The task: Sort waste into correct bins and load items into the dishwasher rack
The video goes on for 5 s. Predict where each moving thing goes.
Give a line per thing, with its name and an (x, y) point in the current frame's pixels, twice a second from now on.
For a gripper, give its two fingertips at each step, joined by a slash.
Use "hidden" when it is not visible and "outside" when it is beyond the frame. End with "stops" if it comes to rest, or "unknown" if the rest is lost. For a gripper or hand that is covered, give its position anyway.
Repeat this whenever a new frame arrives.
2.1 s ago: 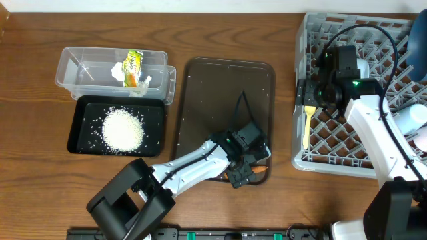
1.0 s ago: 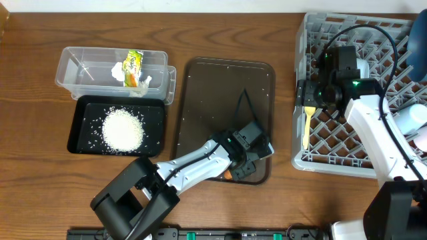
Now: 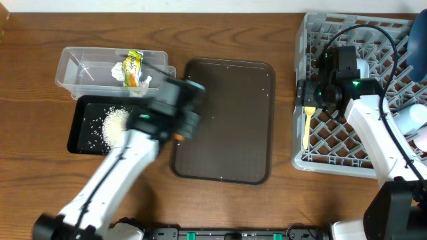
orange carrot: (179, 123) (153, 127) (128, 132) (107, 135) (107, 135) (107, 135) hidden hidden hidden hidden hidden
robot's left gripper: (180, 112)/(184, 114) (104, 118)/(108, 115) (103, 129)/(108, 125) (101, 130)/(110, 123) (134, 109)/(153, 107) (128, 117)/(152, 115) (114, 126)/(148, 126) stops
robot's right gripper: (297, 94)/(325, 97) (297, 94)/(325, 97) (297, 94)/(325, 97) (297, 95)/(325, 98) (289, 77)/(320, 79) (311, 90)/(345, 93) (323, 107)/(362, 110) (324, 109)/(363, 111) (324, 109)/(363, 111) (327, 116)/(367, 119) (322, 124)/(361, 124)

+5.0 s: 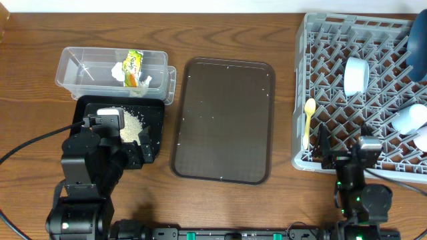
robot's left gripper: (112, 128)/(150, 128) (112, 128)/(150, 128) (112, 128)/(150, 128) (112, 128)/(150, 128) (112, 128)/(150, 128) (112, 133)/(150, 133) (114, 133)/(151, 134) (108, 134)/(144, 132) (106, 140)/(141, 135) stops
robot's right gripper: (322, 124)/(361, 124) (321, 131)/(360, 132) (316, 136)/(353, 135) stops

